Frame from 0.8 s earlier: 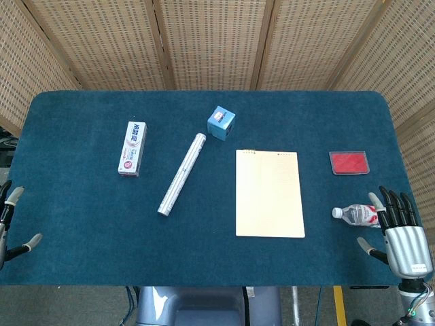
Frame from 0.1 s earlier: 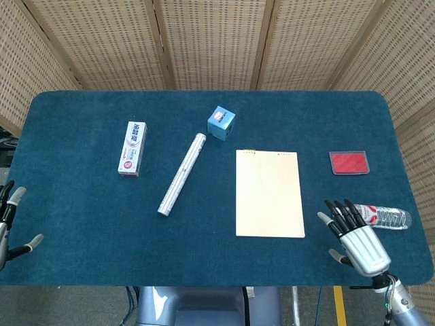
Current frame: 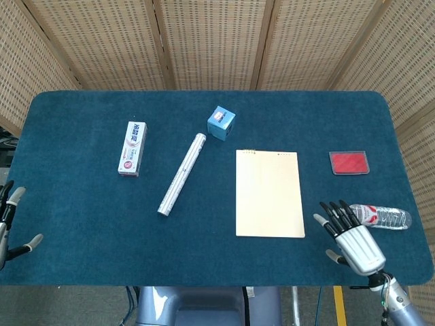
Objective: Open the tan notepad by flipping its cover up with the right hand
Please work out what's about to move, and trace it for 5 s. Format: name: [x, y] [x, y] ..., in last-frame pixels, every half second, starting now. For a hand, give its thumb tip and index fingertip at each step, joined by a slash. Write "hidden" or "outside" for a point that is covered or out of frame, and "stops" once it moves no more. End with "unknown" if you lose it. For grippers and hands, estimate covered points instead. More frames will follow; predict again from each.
tan notepad: [269, 194] [269, 194] [269, 194] [269, 194] [267, 190] [264, 187] [264, 186] [262, 188] [264, 198] [264, 221] [264, 242]
right robot hand: [327, 251]/[315, 215] [308, 245]/[294, 218] [300, 241]/[286, 217] [296, 239]/[284, 216] [293, 232]/[281, 209] [289, 225]/[277, 200] [281, 219]/[268, 195] [281, 223]/[271, 205] [286, 233]/[275, 215] [289, 256]/[276, 238] [296, 278]/[279, 261]

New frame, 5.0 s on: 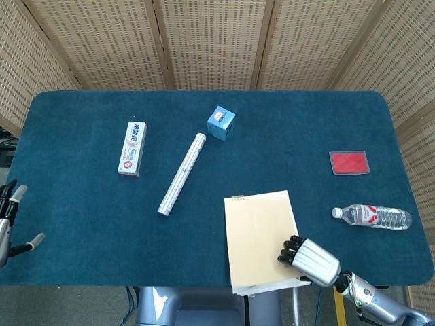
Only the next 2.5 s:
tan notepad: [264, 242] [263, 231] [265, 215] [263, 198] [251, 192] [246, 192]
left robot hand: [44, 234]/[26, 186] [44, 232]/[26, 184] [45, 230]/[27, 182] [46, 227]/[29, 179] stops
right robot hand: [296, 278]/[279, 261] [294, 227]/[287, 207] [299, 185]/[300, 165] [306, 161]/[315, 145] [294, 152]/[311, 125] [298, 143]/[320, 108]

